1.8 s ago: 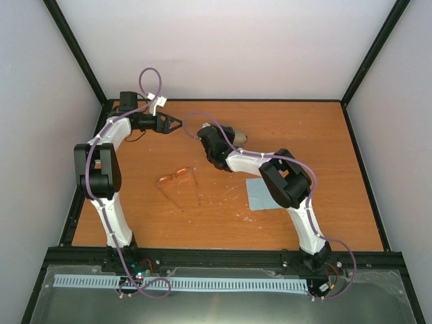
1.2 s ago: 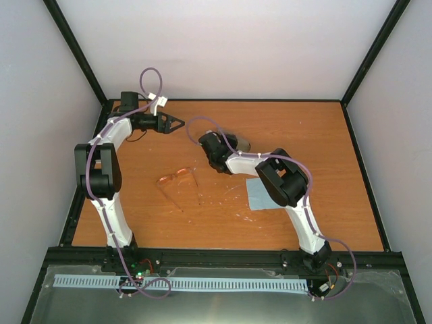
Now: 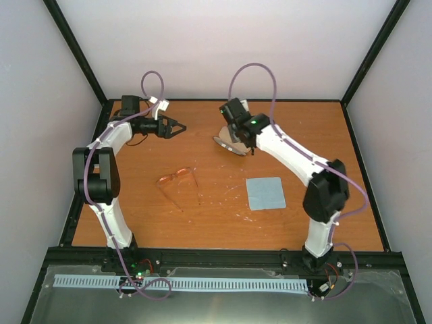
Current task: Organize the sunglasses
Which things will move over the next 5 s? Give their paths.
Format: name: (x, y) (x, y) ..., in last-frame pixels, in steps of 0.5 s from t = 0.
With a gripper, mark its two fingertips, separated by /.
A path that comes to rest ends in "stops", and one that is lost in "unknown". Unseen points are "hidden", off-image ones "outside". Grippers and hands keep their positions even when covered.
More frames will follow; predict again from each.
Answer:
robot's left gripper: (178, 123)/(186, 128) (177, 127)/(185, 132) (189, 127)/(195, 129) (197, 133)/(205, 136) (202, 136)/(211, 139) (203, 140)/(212, 143) (199, 144)/(211, 149) (193, 129)/(205, 135) (194, 133)/(205, 138) (198, 135)/(209, 140) (211, 140)/(220, 147)
robot's right gripper: (246, 127)/(246, 127) (236, 144)/(236, 144) (266, 155)/(266, 155) (254, 159)/(254, 159) (249, 151)/(249, 151) (251, 150)/(251, 150) (251, 150)/(254, 151) (271, 153)/(278, 154) (276, 177)/(283, 178) (276, 179)/(281, 180) (278, 180)/(278, 180)

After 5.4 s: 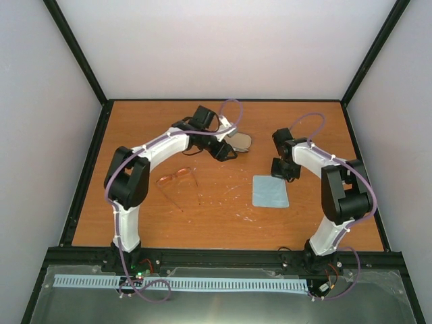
light blue cleaning cloth: (270, 192) (271, 192) (271, 192) (271, 191) (271, 191) (271, 191) (271, 191) (270, 186) (270, 182) (269, 184) (271, 189)
robot's left gripper: (230, 150)/(237, 157) (239, 158)/(246, 166) (246, 163)/(252, 171) (246, 166)/(253, 174) (254, 171)/(259, 178) (257, 175)/(259, 179) (258, 177)/(258, 177) (257, 174)/(257, 174) (257, 170)/(257, 170) (258, 176)/(258, 176) (259, 191)/(259, 192)
robot's right gripper: (283, 177)/(283, 177) (282, 176)/(291, 178) (283, 179)/(290, 180) (285, 179)/(285, 179) (285, 179)/(285, 179) (284, 179)/(285, 179) (284, 179)/(284, 179) (282, 174)/(282, 174) (281, 164)/(281, 164) (282, 174)/(282, 174) (283, 183)/(284, 183)

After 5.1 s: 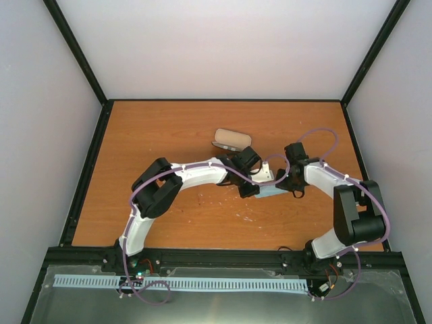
robot's left gripper: (258, 191)/(259, 194) (256, 191)/(257, 196) (240, 164)/(243, 168) (246, 177)/(249, 181) (252, 183)/(255, 188) (252, 187)/(254, 189) (254, 188)/(254, 188) (255, 188)/(255, 188) (254, 185)/(257, 189) (256, 188)/(256, 188) (257, 184)/(257, 184)
robot's right gripper: (283, 185)/(283, 186) (283, 181)/(287, 182) (283, 179)/(286, 180) (280, 181)/(289, 184) (281, 183)/(291, 185) (281, 181)/(290, 183) (285, 182)/(285, 182) (285, 182)/(285, 182) (284, 182)/(285, 182) (285, 182)/(285, 182) (285, 176)/(285, 176)

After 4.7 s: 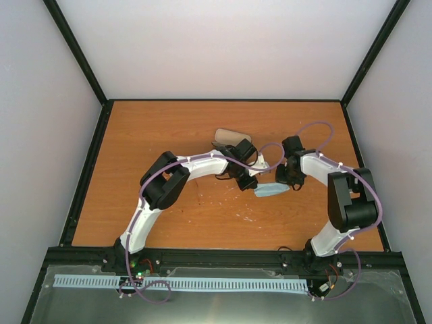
light blue cleaning cloth: (271, 190) (271, 185) (270, 180) (267, 183) (264, 190) (264, 190) (263, 189) (262, 187) (258, 180) (251, 170) (242, 157)
robot's left gripper: (256, 188)/(256, 188) (258, 181)/(258, 181) (256, 176)/(256, 176) (251, 180)/(251, 180) (251, 183)/(251, 183) (251, 184)/(251, 184) (249, 179)/(249, 179) (249, 176)/(249, 176) (245, 172)/(245, 172) (237, 163)/(237, 163) (231, 147)/(231, 147)
robot's right gripper: (285, 181)/(285, 181) (285, 176)/(285, 177) (286, 170)/(286, 170) (282, 175)/(283, 175) (278, 182)/(284, 183) (277, 182)/(287, 183) (277, 183)/(285, 184) (276, 180)/(276, 180) (273, 175)/(273, 175) (263, 161)/(264, 161) (255, 146)/(255, 146)

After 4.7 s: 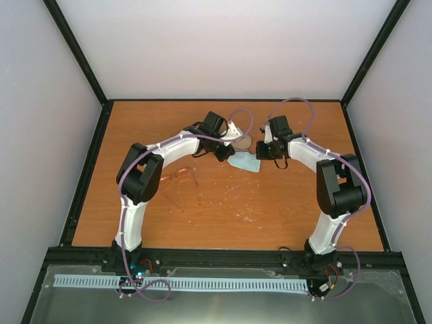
light blue cleaning cloth: (244, 162) (240, 153) (236, 146) (232, 140) (232, 140) (233, 139) (232, 136) (232, 136) (232, 136) (233, 140) (233, 142)
robot's left gripper: (233, 153)/(233, 153) (228, 142)/(228, 142) (222, 141)/(222, 141) (218, 134)/(218, 134) (219, 137)/(219, 137) (219, 136)/(219, 136) (217, 138)/(217, 138) (214, 138)/(214, 138) (210, 132)/(215, 137) (206, 129)/(216, 137) (202, 129)/(213, 138)
robot's right gripper: (258, 154)/(258, 154) (252, 141)/(252, 141) (246, 137)/(246, 137) (242, 135)/(242, 135) (243, 135)/(244, 135) (242, 130)/(243, 130) (241, 130)/(241, 130) (244, 132)/(244, 132) (242, 133)/(247, 133) (242, 126)/(249, 126) (244, 129)/(247, 129)

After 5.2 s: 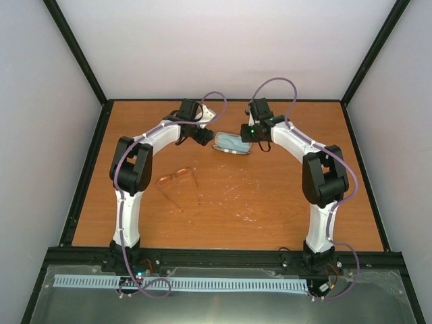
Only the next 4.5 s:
orange sunglasses: (179, 182) (179, 182) (179, 182) (179, 182) (179, 182) (179, 182) (179, 182) (179, 182) (176, 182) (179, 173)
robot's left gripper: (200, 129)/(212, 137) (194, 129)/(205, 136) (192, 129)/(204, 136) (191, 129)/(203, 135) (192, 129)/(201, 134) (179, 135)/(188, 144) (161, 160)/(167, 176) (156, 167)/(161, 182) (159, 171)/(161, 179) (164, 172)/(164, 173)
robot's right gripper: (245, 136)/(246, 136) (241, 137)/(242, 137) (240, 144)/(242, 144) (241, 140)/(246, 139) (247, 125)/(248, 125) (246, 140)/(254, 141) (241, 139)/(250, 140) (239, 138)/(249, 139) stops

